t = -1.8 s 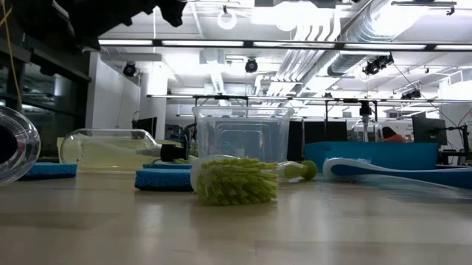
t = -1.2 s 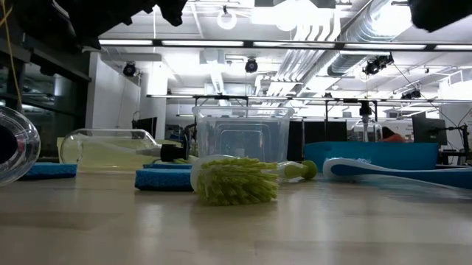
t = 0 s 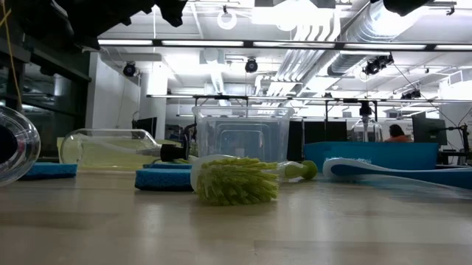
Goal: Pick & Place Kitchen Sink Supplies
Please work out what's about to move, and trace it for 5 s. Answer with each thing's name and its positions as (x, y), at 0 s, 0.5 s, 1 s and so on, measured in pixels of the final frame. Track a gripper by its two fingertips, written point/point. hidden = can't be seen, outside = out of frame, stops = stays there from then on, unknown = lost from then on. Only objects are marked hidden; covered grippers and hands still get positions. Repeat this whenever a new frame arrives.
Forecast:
clear soap dispenser with black pump: hidden hidden (206, 6) (250, 34) (293, 61) (322, 84) (329, 99) (336, 115) (339, 126) (337, 132) (334, 132)
robot's left gripper: outside outside outside outside outside (169, 3)/outside (168, 8)/outside (169, 10)/outside (169, 15)/outside (169, 16)/outside (168, 20)/outside
robot's right gripper: outside outside outside (256, 4)/(265, 4) (301, 36)/(311, 36) (315, 59)/(325, 58) (336, 68)/(346, 69) (334, 83)/(344, 84) (333, 104)/(343, 104) (328, 107)/(339, 108) (327, 107)/(338, 108)

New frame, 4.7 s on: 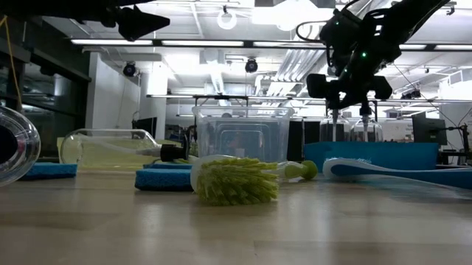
robot's left gripper: (168, 19)/outside (168, 20)/outside (168, 20)/outside (168, 21)/outside (168, 22)/outside (168, 25)/(157, 1) (155, 64)/(146, 45) (137, 104)/(130, 99) (119, 124)/(99, 127) (116, 133)/(94, 139) (114, 144)/(90, 152)
robot's right gripper: (328, 108)/(339, 108) (325, 108)/(336, 109) (325, 107)/(340, 108) (324, 104)/(343, 105) (326, 82)/(345, 84) (313, 48)/(330, 53) (300, 16)/(313, 26) (273, 18)/(283, 32) (270, 24)/(279, 38) (276, 18)/(284, 32) (276, 18)/(284, 32)

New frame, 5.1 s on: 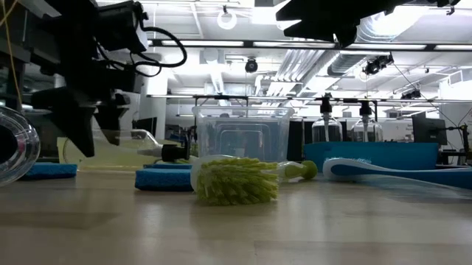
clear soap dispenser with black pump: (122, 151) (122, 151) (133, 143) (178, 100) (222, 47) (225, 40) (227, 37) (227, 34) (226, 35) (226, 39) (228, 42)
robot's left gripper: (118, 144)/(94, 152) (109, 161)/(87, 171) (122, 152)/(104, 160) (172, 115)/(163, 119) (216, 79)/(209, 74) (221, 73)/(215, 67) (226, 67)/(220, 59) (226, 67)/(220, 59) (226, 68)/(219, 59) (221, 67)/(214, 64) (222, 67)/(215, 61)
robot's right gripper: (276, 18)/(284, 32) (276, 18)/(284, 33) (276, 18)/(284, 33) (276, 21)/(283, 35) (274, 8)/(281, 22) outside/(269, 9) outside/(264, 5) outside outside (262, 5)/(265, 14) (262, 1)/(265, 11)

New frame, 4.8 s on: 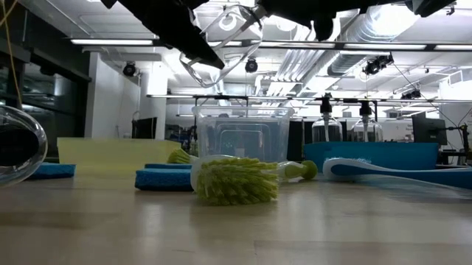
clear soap dispenser with black pump: (226, 40) (231, 44) (231, 44) (239, 72) (268, 77) (286, 72) (287, 49) (337, 92) (362, 91) (370, 90) (378, 92)
robot's left gripper: (221, 66)/(214, 59) (223, 75)/(213, 66) (224, 74)/(215, 68) (223, 73)/(215, 74) (205, 76)/(200, 81) (197, 77)/(193, 78) (197, 77)/(193, 77) (197, 78)/(193, 77) stops
robot's right gripper: (262, 1)/(265, 10) (262, 2)/(265, 11) (262, 3)/(265, 12) (265, 26)/(269, 34) (283, 44)/(289, 49) (306, 38)/(314, 43) (296, 1)/(300, 7) (330, 52)/(337, 53) (353, 54)/(362, 53) (363, 50)/(372, 49) (368, 58)/(379, 56)

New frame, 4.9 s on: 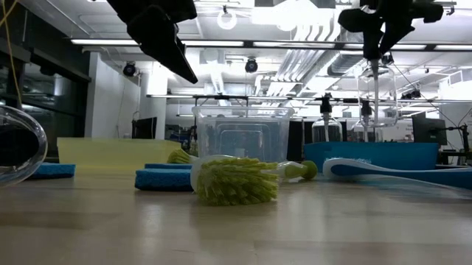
clear soap dispenser with black pump: (376, 90) (383, 102) (390, 115) (394, 126) (391, 128) stops
robot's left gripper: (195, 80)/(190, 77) (194, 81)/(190, 78) (193, 81)/(189, 78) (194, 81)/(191, 77) (193, 81)/(193, 75) (194, 81)/(193, 75) (193, 82)/(192, 76) (190, 84)/(189, 78) (164, 98)/(160, 95) (139, 91)/(124, 86) (92, 95)/(55, 72)
robot's right gripper: (368, 57)/(378, 55) (372, 76)/(383, 73) (385, 99)/(396, 97) (389, 93)/(401, 91) (385, 96)/(398, 94) (382, 98)/(396, 96) (380, 97)/(396, 95) (383, 87)/(399, 87) (367, 67)/(380, 70) (337, 12)/(345, 22) outside

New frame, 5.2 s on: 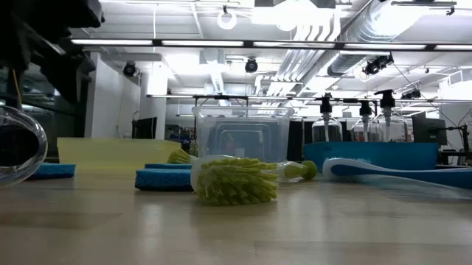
clear soap dispenser with black pump: (10, 145) (10, 145) (10, 145) (19, 145) (32, 143) (106, 70) (189, 14) (218, 7) (221, 6) (221, 4) (229, 7)
robot's left gripper: (75, 99)/(26, 68) (55, 114)/outside (7, 144)/outside (12, 166)/outside (8, 166)/outside (107, 114)/(58, 126) (212, 24)/(198, 26) (239, 35)/(222, 19) (240, 30)/(221, 14) (241, 28)/(222, 12) (248, 38)/(231, 23)

